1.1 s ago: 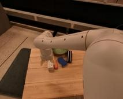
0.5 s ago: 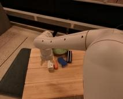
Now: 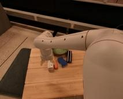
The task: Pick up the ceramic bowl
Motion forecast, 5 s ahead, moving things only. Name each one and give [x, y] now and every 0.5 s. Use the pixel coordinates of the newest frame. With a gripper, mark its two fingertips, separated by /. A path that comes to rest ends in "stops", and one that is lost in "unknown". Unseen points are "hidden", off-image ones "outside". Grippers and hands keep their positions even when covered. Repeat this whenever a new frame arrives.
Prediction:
robot's right gripper: [43, 65]/[55, 64] [43, 65]/[55, 64] [43, 65]/[55, 64] [46, 54]/[57, 50] [51, 46]/[61, 41] [62, 44]/[72, 40] [66, 42]/[75, 38] [64, 43]/[73, 40] [65, 44]/[74, 42] [64, 47]/[72, 44] [62, 49]/[70, 47]

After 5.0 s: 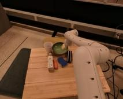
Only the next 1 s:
robot's right gripper: [62, 49]/[70, 47] [64, 50]/[69, 48] [67, 48]/[68, 48]

